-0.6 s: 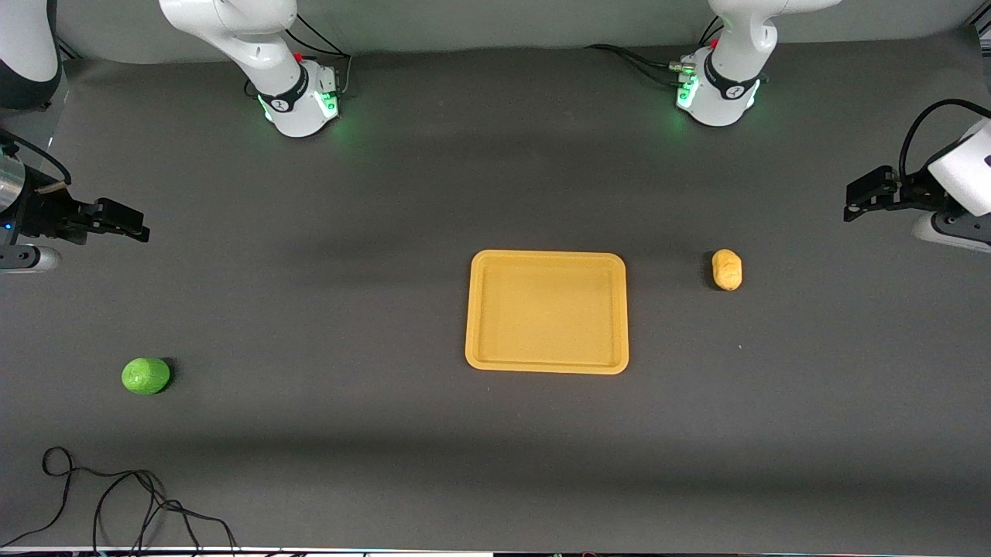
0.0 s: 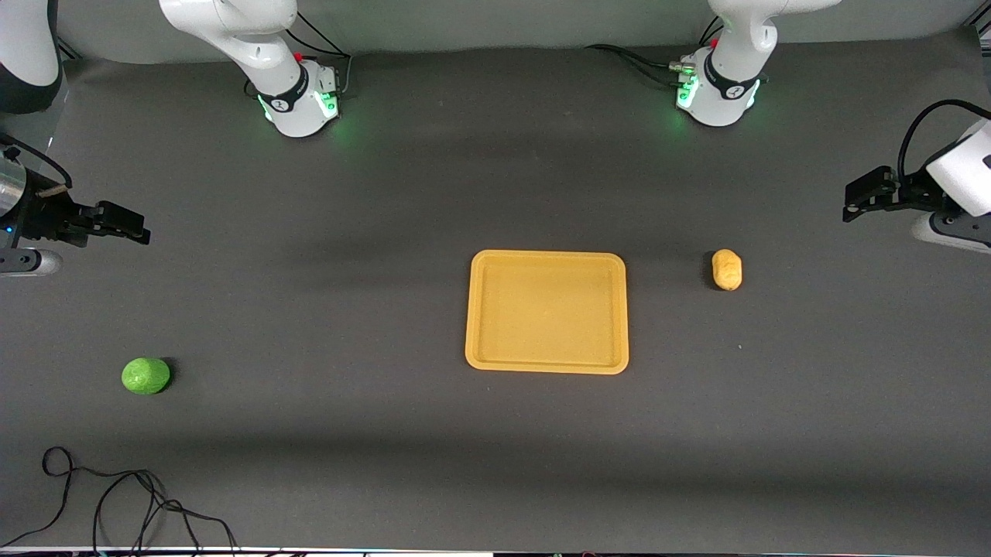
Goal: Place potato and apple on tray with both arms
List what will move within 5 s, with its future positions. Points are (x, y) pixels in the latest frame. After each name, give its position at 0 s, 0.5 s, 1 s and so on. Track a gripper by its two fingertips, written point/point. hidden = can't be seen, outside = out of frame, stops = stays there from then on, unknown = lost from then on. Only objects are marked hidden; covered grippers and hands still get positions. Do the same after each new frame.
yellow potato: (726, 269) (726, 269) (726, 269) (726, 269) (726, 270) (726, 272) (643, 279) (609, 293) (604, 305) stops
green apple: (146, 374) (146, 374) (146, 374) (146, 374) (146, 374) (146, 374) (146, 374) (126, 371) (100, 366) (100, 310) (204, 276)
robot's left gripper: (847, 217)/(914, 230) (804, 243)/(860, 254) (740, 264)/(780, 271) (711, 269)/(750, 277) (717, 267)/(746, 275) (714, 269)/(738, 276) (626, 279)/(653, 279) (594, 301)/(619, 299) (594, 304)/(618, 302) (590, 306)/(632, 303) (650, 291)/(698, 285)
robot's right gripper: (87, 240)/(144, 239) (89, 247)/(147, 245) (52, 280)/(108, 278) outside/(24, 299) (44, 359)/(92, 354) (105, 372)/(146, 370) (133, 374)/(170, 372) (134, 381)/(162, 378) (93, 377)/(125, 371) (62, 307)/(100, 301) (187, 280)/(226, 277)

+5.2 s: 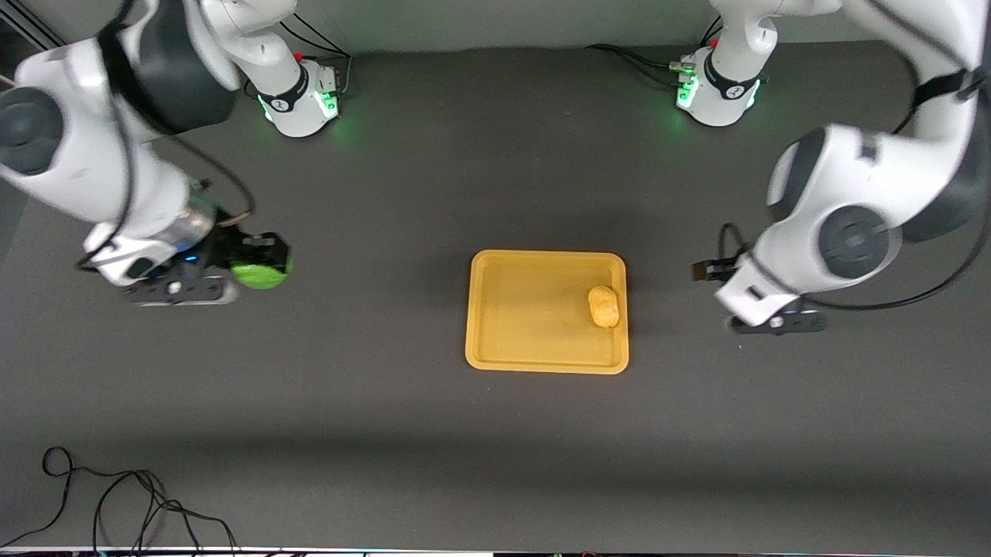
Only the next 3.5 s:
green apple: (260, 266) (442, 256) (530, 280) (541, 300) stops
robot's left gripper: (705, 275)/(759, 272) (814, 216)/(879, 221) (802, 206)/(865, 212) (819, 228)/(882, 237) (820, 235)/(882, 248) (826, 240)/(890, 252) (837, 245)/(903, 257) (835, 246)/(899, 259)
robot's right gripper: (243, 269)/(282, 268) (429, 254)/(466, 262) (518, 278)/(550, 287) (523, 308)/(551, 316) (522, 307)/(561, 316) (488, 264)/(537, 279) (324, 244)/(384, 257) (141, 253)/(200, 258)

